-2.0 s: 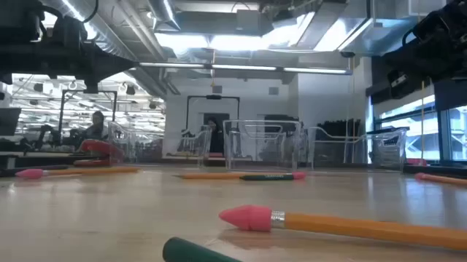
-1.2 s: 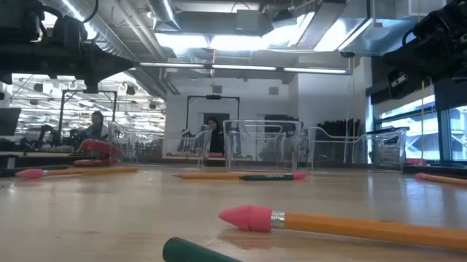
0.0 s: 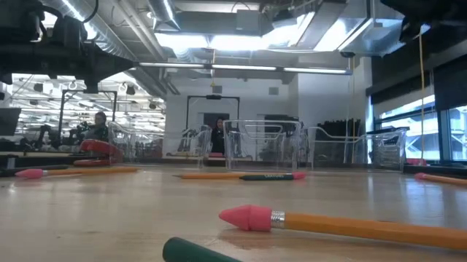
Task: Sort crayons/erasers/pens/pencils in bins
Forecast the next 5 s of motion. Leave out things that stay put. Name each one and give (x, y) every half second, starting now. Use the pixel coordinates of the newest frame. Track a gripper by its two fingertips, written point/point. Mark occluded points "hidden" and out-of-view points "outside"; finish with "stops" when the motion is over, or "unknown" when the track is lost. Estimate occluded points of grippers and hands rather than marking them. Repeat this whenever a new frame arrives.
robot's left gripper: (133, 65)/(133, 65) (133, 65)/(133, 65) (130, 38)/(130, 38) (143, 22)/(143, 22) (158, 14)/(158, 14) (159, 12)/(159, 12) outside (191, 1)/(191, 1) stops
robot's right gripper: outside (357, 40)/(357, 40) (347, 40)/(347, 40) (401, 55)/(402, 55) (402, 56)/(403, 56) (406, 72)/(422, 74) (414, 130)/(435, 131) (402, 154)/(423, 154) (409, 169)/(431, 170) (407, 168)/(428, 169) (405, 175)/(426, 175)

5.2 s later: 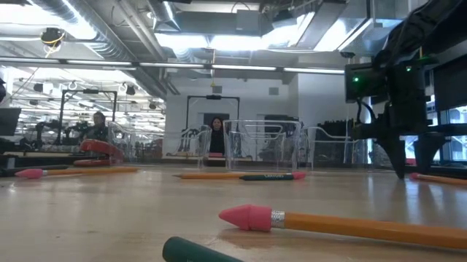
yellow pencil with pink eraser cap: (450, 180) (447, 180) (446, 180) (441, 173) (431, 149) (422, 109) (394, 96) (353, 100) (344, 130) (348, 148) (346, 158)
robot's left gripper: (191, 1)/(191, 1) (191, 1)/(191, 1) (191, 1)/(191, 1) (191, 1)/(191, 1) (191, 1)/(191, 1) (191, 1)/(191, 1) (191, 1)/(191, 1) (192, 13)/(192, 13) (197, 25)/(197, 25) (196, 29)/(196, 29) (196, 29)/(196, 29)
robot's right gripper: (401, 181)/(422, 181) (404, 181)/(415, 181) (406, 182)/(411, 182) (390, 171)/(394, 171) (379, 157)/(383, 157) (371, 126)/(375, 127) (335, 81)/(337, 83) (318, 92)/(319, 92) (309, 124)/(309, 123) (313, 144)/(313, 144) (314, 150)/(314, 149)

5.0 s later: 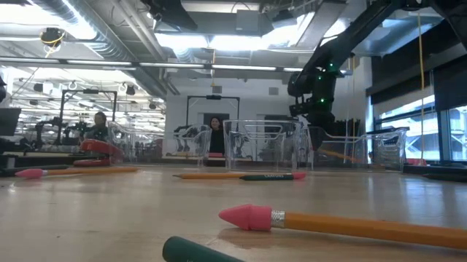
yellow pencil with pink eraser cap: (346, 158) (350, 169) stops
robot's left gripper: (196, 29)/(196, 29) (196, 29)/(196, 29) (193, 33)/(193, 33) (156, 58)/(156, 58) (148, 57)/(148, 57) (130, 59)/(130, 59) stops
robot's right gripper: (314, 150)/(314, 149) (315, 139)/(315, 139) (299, 82)/(297, 84) (276, 47)/(269, 52) (269, 90)/(262, 93) (271, 113)/(262, 115) (270, 133)/(261, 134) (274, 156)/(266, 153) (265, 179)/(257, 175) (261, 174)/(253, 170) (262, 176)/(255, 172)

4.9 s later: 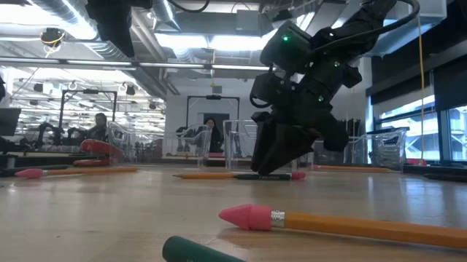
yellow pencil with pink eraser cap: (240, 176) (249, 175) stops
robot's right gripper: (259, 173)/(253, 170) (270, 180)/(262, 177) (272, 181)/(265, 179) (276, 188)/(271, 186) (276, 189)/(275, 188) (260, 168)/(259, 168) (243, 144)/(243, 144) (237, 138)/(236, 139) (238, 164)/(235, 162) (235, 175)/(232, 172) (233, 165)/(231, 163)

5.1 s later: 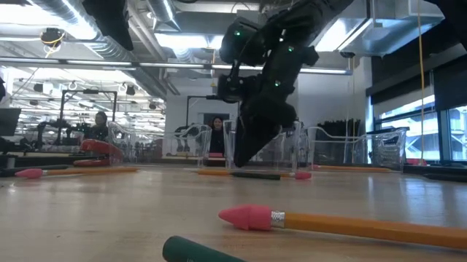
dark green crayon: (255, 175) (256, 175) (256, 175) (253, 175) (250, 175) (247, 175) (244, 175) (241, 175) stops
robot's right gripper: (238, 165)/(237, 163) (247, 169)/(249, 168) (256, 177)/(257, 176) (258, 178)/(258, 177) (257, 177)/(257, 177) (251, 176)/(251, 176) (248, 175)/(248, 175) (245, 174)/(245, 174) (245, 174)/(245, 173) (247, 186)/(246, 185) (244, 186)/(243, 185)

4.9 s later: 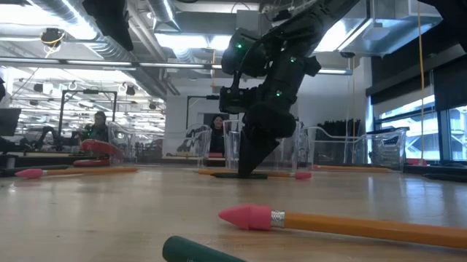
dark green crayon: (240, 175) (236, 175) (235, 174) (230, 159) (223, 113) (237, 93) (252, 122) (256, 151) (255, 160) (255, 164) (255, 164)
robot's left gripper: (131, 49)/(131, 49) (131, 49)/(131, 49) (131, 49)/(131, 49) (131, 49)/(131, 49) (131, 49)/(131, 49) (131, 50)/(131, 50) (137, 50)/(137, 50) (140, 53)/(140, 53) (140, 53)/(140, 53) (139, 53)/(139, 53) (103, 64)/(103, 64)
robot's right gripper: (245, 186)/(245, 186) (240, 185)/(240, 184) (237, 177)/(237, 176) (232, 163)/(232, 163) (223, 111)/(224, 112) (236, 85)/(237, 85) (261, 133)/(262, 133) (258, 146)/(258, 146) (257, 155)/(258, 155) (256, 155)/(258, 155) (243, 120)/(246, 121)

